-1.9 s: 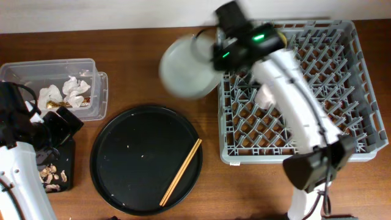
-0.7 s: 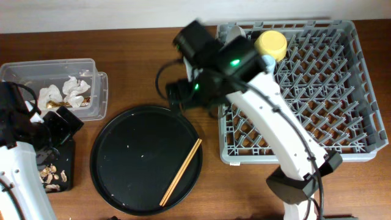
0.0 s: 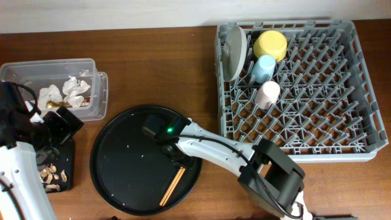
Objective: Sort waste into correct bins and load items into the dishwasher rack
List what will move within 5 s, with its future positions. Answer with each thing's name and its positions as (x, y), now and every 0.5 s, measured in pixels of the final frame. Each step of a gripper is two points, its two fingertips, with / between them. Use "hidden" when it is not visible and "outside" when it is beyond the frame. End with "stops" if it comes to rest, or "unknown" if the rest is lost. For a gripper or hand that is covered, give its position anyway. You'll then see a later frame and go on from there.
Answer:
wooden chopstick: (180, 172) (179, 166) (178, 160) (248, 102) (244, 93) (240, 94) stops
wooden chopstick: (182, 173) (183, 173) (183, 173) (162, 163) (158, 161) (158, 161) (158, 161) (156, 159) (164, 156) (253, 89) (248, 91)
robot's right gripper: (176, 157)/(188, 163) (172, 159)/(185, 164) (182, 154)/(183, 154) (263, 84)/(264, 84) (246, 87)/(260, 86) (173, 122)/(190, 122) (160, 159)/(168, 161) (152, 157)/(161, 160) (165, 156)/(165, 156) (271, 76)/(272, 76) (238, 82)/(260, 84)

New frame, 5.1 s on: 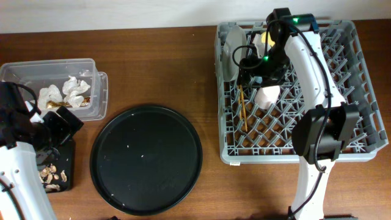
robot's left gripper: (54, 153)/(79, 124) (53, 153)/(79, 124) (53, 153)/(79, 124) (53, 153)/(79, 124) (53, 153)/(79, 124) (53, 153)/(79, 124) (42, 158)/(70, 129) (93, 149)/(126, 141) (91, 139)/(124, 133) (93, 141)/(128, 140) (93, 141)/(128, 140)
robot's right gripper: (238, 84)/(261, 86) (279, 141)/(315, 136) (289, 173)/(327, 165) (261, 143)/(291, 133) (260, 140)/(290, 129) (272, 134)/(303, 131) stops

